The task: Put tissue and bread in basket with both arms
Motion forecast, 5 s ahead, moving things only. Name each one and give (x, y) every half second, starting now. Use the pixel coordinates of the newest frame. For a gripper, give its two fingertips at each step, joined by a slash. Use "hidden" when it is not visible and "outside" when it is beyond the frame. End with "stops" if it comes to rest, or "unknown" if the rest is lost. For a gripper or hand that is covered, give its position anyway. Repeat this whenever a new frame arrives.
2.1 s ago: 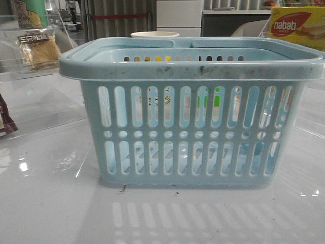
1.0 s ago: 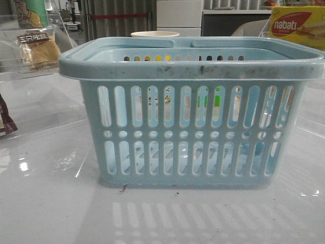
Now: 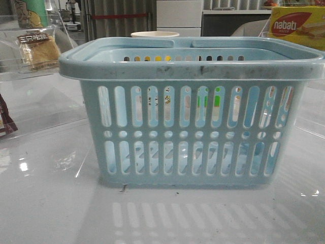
black tissue pack: hidden hidden hidden hidden hidden hidden hidden hidden (208, 5) (202, 56) (239, 161)
right gripper: outside outside outside outside outside outside outside outside (202, 12)/(218, 10) (195, 61)/(212, 57) (196, 24)/(230, 19)

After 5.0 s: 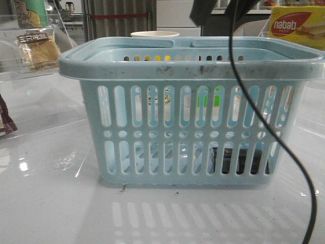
bread in clear wrapper: (37, 50) (37, 50) (37, 50) (37, 50) (38, 50) (39, 50) (39, 48) hidden (151, 18) (159, 45) (169, 83)
left gripper: outside outside outside (0, 43)/(35, 45) (11, 51)/(39, 52) (29, 56)/(37, 53) (28, 53)/(34, 50) outside (134, 5)/(143, 2) (142, 33)/(151, 30) (154, 72)/(163, 69)

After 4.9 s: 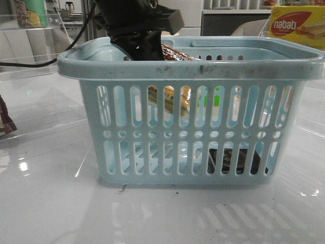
bread in clear wrapper: (169, 83) (169, 84) (153, 132) stops
left gripper: (154, 72)/(162, 69) (154, 72)/(164, 69) (145, 73)/(170, 68) outside outside outside outside outside outside outside outside

